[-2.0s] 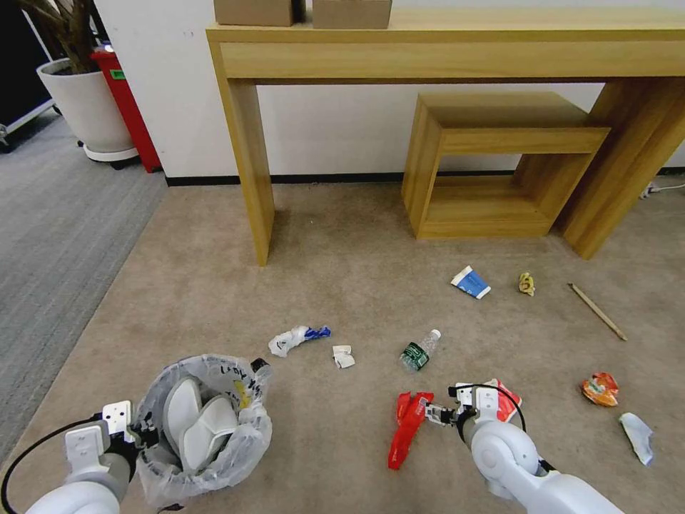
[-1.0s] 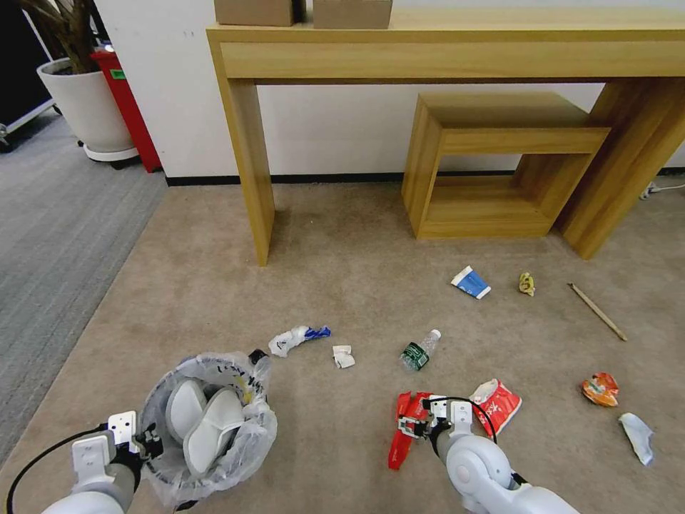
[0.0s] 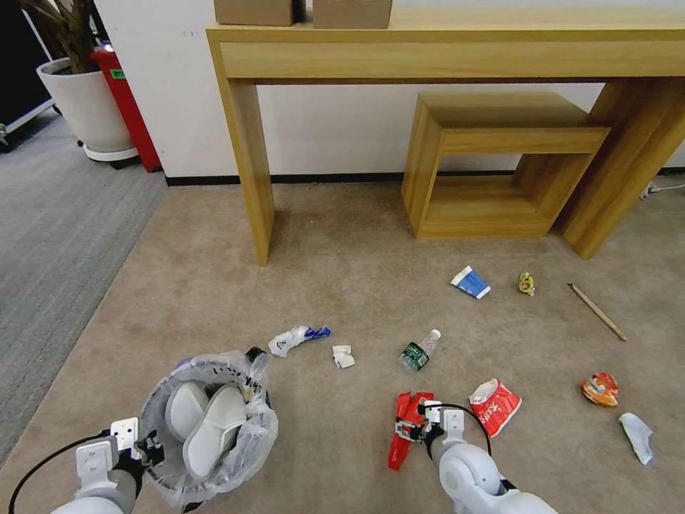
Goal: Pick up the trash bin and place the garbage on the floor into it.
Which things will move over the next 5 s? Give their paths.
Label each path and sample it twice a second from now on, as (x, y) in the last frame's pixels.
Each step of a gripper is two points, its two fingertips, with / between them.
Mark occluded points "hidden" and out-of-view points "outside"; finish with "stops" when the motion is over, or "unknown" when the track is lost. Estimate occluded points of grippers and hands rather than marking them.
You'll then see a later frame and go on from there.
trash bin with plastic liner: (210, 427) (210, 428) (210, 428) (211, 429) (212, 429) (213, 429) (213, 428) (213, 427) (212, 425) (218, 417) (237, 409)
long red wrapper: (408, 426) (408, 426) (408, 426) (405, 424) (403, 420) (395, 418) (392, 414) (399, 396) (407, 373) (381, 330) (310, 285)
robot's left gripper: (155, 437)/(155, 437) (156, 438)/(156, 438) (156, 441)/(156, 441) (157, 443)/(157, 443) (158, 444)/(158, 444) (157, 444)/(158, 444) (159, 442)/(159, 442) (160, 439)/(160, 439) (159, 423)/(159, 423) (166, 396)/(166, 396) (183, 394)/(183, 394)
robot's right gripper: (435, 420)/(397, 418) (429, 423)/(392, 421) (422, 427)/(385, 424) (415, 425)/(379, 423) (410, 422)/(375, 420) (403, 414)/(378, 413) (392, 406)/(386, 406) (395, 398)/(395, 398) (407, 378)/(407, 378) (370, 313)/(369, 313) (314, 295)/(314, 295)

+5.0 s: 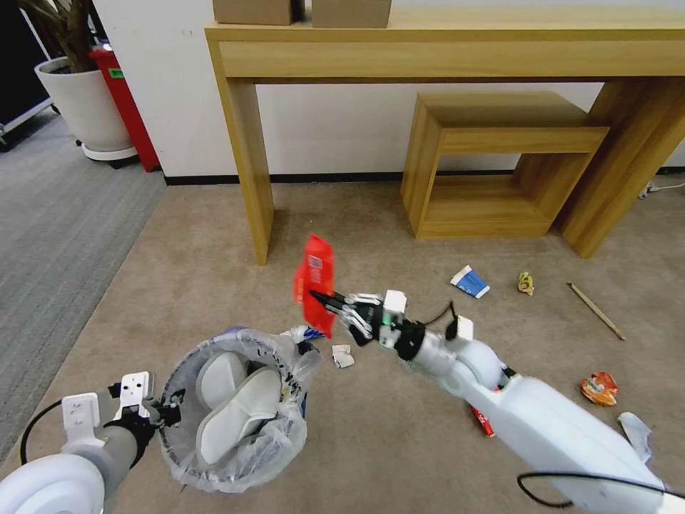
trash bin with plastic liner: (238, 409) (233, 407) (225, 400) (226, 398) (229, 399) (229, 400) (228, 400) (230, 399) (232, 397) (230, 400) (224, 397)
long red wrapper: (315, 285) (252, 295) (249, 325) (233, 342) (208, 349) (197, 356) (196, 361) (196, 350) (196, 340) (209, 360) (216, 371)
robot's left gripper: (182, 393)/(182, 393) (180, 394)/(181, 394) (170, 385)/(170, 385) (175, 387)/(175, 387) (180, 387)/(180, 387) (180, 385)/(180, 385) (180, 385)/(180, 385) (180, 386)/(180, 385) (180, 387)/(180, 387) (178, 386)/(178, 386) (172, 382)/(173, 382)
robot's right gripper: (319, 297)/(319, 298) (241, 308)/(241, 308) (238, 341)/(238, 342) (233, 348)/(233, 348) (196, 360)/(196, 360) (206, 365)/(206, 365) (204, 374)/(203, 374) (199, 357)/(194, 372) (203, 334)/(188, 379) (204, 326)/(184, 379) (240, 219)/(210, 260)

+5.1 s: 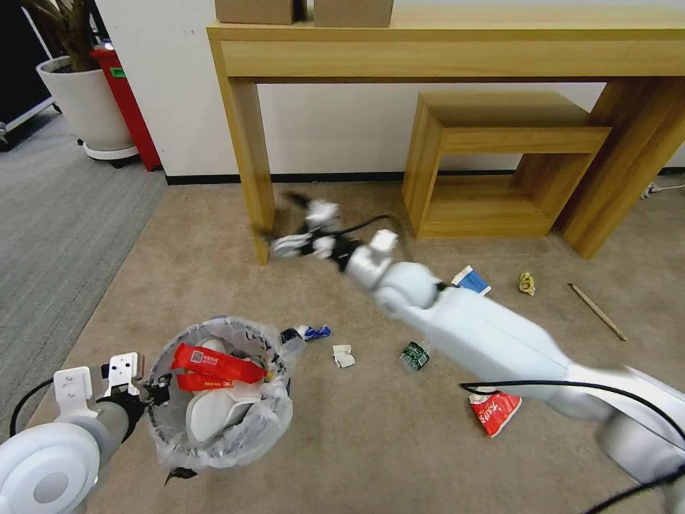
trash bin with plastic liner: (221, 393) (207, 378) (221, 403) (223, 410) (225, 418) (228, 426) (228, 435) (227, 444) stops
long red wrapper: (213, 367) (198, 354) (217, 382) (221, 389) (224, 397) (228, 404) (227, 414) (226, 424) (225, 429) stops
robot's left gripper: (169, 379)/(170, 379) (154, 369)/(154, 369) (166, 395)/(166, 395) (169, 400)/(169, 400) (169, 407)/(169, 407) (176, 414)/(176, 414) (177, 431)/(177, 431) (175, 440)/(175, 440) (173, 446)/(173, 446) stops
robot's right gripper: (291, 193)/(257, 225) (428, 217)/(388, 235) (493, 240)/(447, 253) (542, 282)/(489, 292) (563, 300)/(511, 309) (584, 346)/(534, 345) (550, 379)/(506, 369) (535, 385)/(493, 376) (529, 386)/(488, 378) (527, 394)/(487, 387) (523, 392)/(490, 387)

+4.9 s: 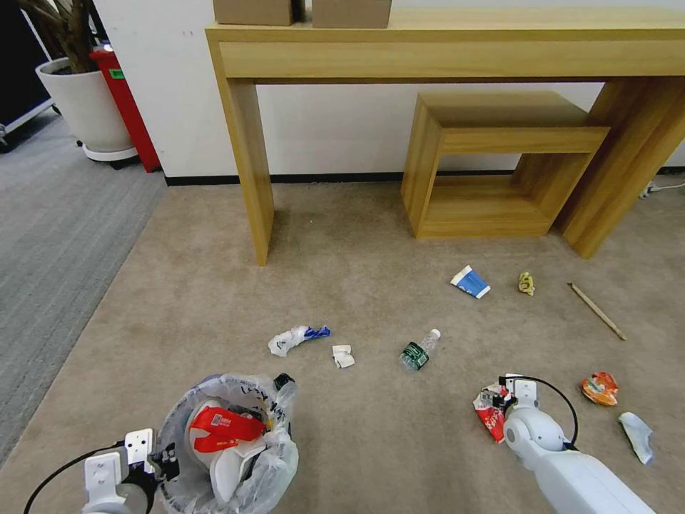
trash bin with plastic liner: (228, 448) (227, 448) (226, 449) (225, 450) (224, 450) (226, 448) (229, 443) (232, 438) (232, 434) (232, 430) (232, 426)
long red wrapper: (224, 429) (224, 429) (223, 430) (222, 431) (221, 432) (223, 429) (227, 422) (230, 415) (231, 409) (230, 404) (230, 400)
crushed red paper cup: (498, 412) (501, 412) (500, 412) (502, 413) (503, 414) (504, 415) (504, 415) (504, 415) (501, 404) (497, 390) (475, 371)
robot's left gripper: (173, 450)/(173, 449) (173, 448)/(173, 448) (170, 448)/(171, 448) (169, 449)/(169, 449) (169, 449)/(170, 449) (171, 450)/(171, 450) (172, 442)/(172, 442) (177, 429)/(178, 429) (177, 426)/(178, 426) (177, 428)/(178, 427) (176, 411)/(176, 411)
robot's right gripper: (525, 393)/(487, 388) (516, 385)/(500, 383) (503, 379)/(502, 379) (516, 384)/(494, 380) (532, 390)/(491, 380) (542, 400)/(499, 388) (540, 404)/(498, 393) (535, 405)/(496, 396) (523, 400)/(508, 396) (519, 391)/(519, 391) (486, 327)/(486, 327)

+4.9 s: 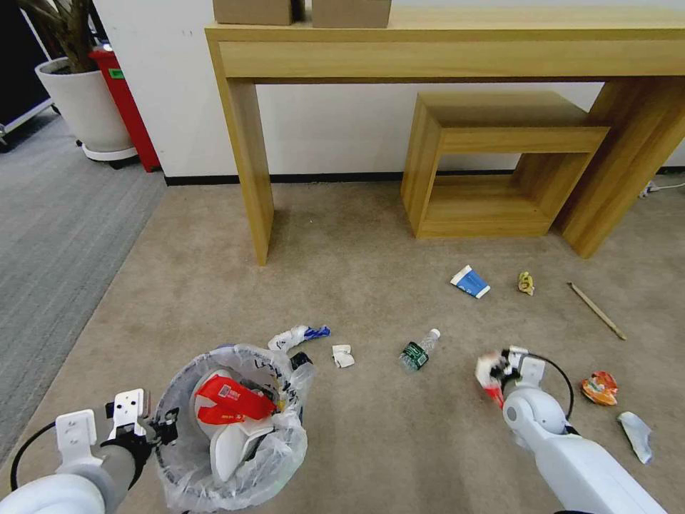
trash bin with plastic liner: (232, 427) (229, 423) (226, 418) (222, 415) (219, 412) (215, 410) (217, 409) (219, 406) (212, 410) (204, 409) (207, 412)
long red wrapper: (230, 401) (227, 396) (224, 392) (222, 389) (220, 387) (217, 384) (216, 385) (200, 391) (193, 395) (186, 397) (190, 410)
crushed red paper cup: (495, 378) (399, 343) (303, 307) (243, 303) (236, 346) (229, 389) (225, 390) (202, 403) (200, 407) (190, 407) (201, 414)
robot's left gripper: (177, 413)/(177, 413) (175, 409)/(176, 409) (175, 406)/(175, 406) (169, 403)/(169, 403) (163, 403)/(163, 403) (159, 397)/(159, 397) (163, 395)/(163, 395) (162, 393)/(162, 393) (152, 395)/(152, 395) (144, 400)/(144, 400) (146, 408)/(147, 408)
robot's right gripper: (500, 357)/(500, 357) (430, 247)/(430, 247) (327, 240)/(327, 240) (227, 293)/(227, 293) (218, 356)/(218, 356) (228, 372)/(228, 372) (223, 375)/(223, 375) (197, 392)/(197, 392) (198, 394)/(198, 395) (192, 403)/(192, 404) (158, 373)/(153, 382)

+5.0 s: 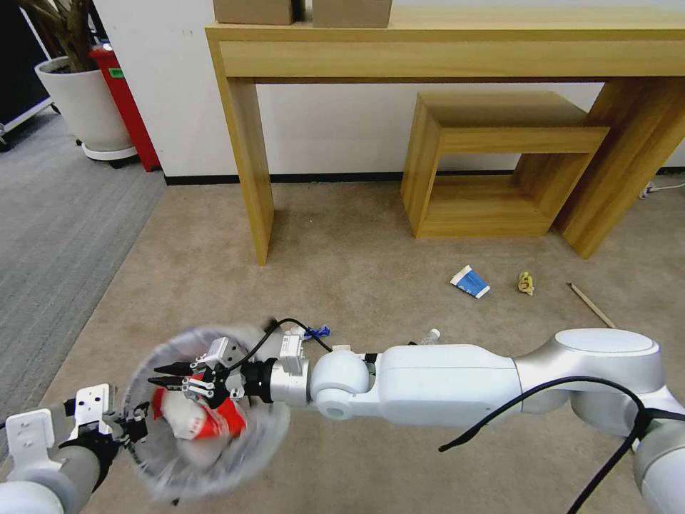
trash bin with plastic liner: (207, 412) (201, 433) (200, 428) (211, 414) (202, 409) (193, 411) (188, 415) (187, 414) (190, 414) (192, 415) (167, 407)
long red wrapper: (190, 410) (189, 415) (187, 415) (197, 401) (189, 397) (178, 399) (173, 403) (172, 400) (176, 400) (178, 401) (151, 395)
crushed red paper cup: (201, 414) (224, 420) (223, 412) (232, 397) (224, 393) (214, 395) (209, 400) (209, 398) (214, 399) (215, 399) (190, 389)
robot's left gripper: (146, 408)/(147, 408) (145, 414)/(145, 414) (142, 412)/(142, 412) (152, 397)/(152, 397) (143, 388)/(143, 388) (139, 395)/(139, 395) (130, 399)/(130, 399) (126, 398)/(126, 398) (132, 397)/(133, 397) (136, 400)/(136, 400) (101, 394)/(102, 394)
robot's right gripper: (158, 373)/(153, 382) (186, 345)/(163, 385) (232, 248)/(197, 288) (395, 193)/(358, 214) (483, 244)/(440, 248) (507, 272)/(462, 274) (495, 289)/(451, 293) (484, 294)/(442, 300) (478, 293)/(436, 301) (475, 294)/(434, 302) (469, 276)/(426, 281)

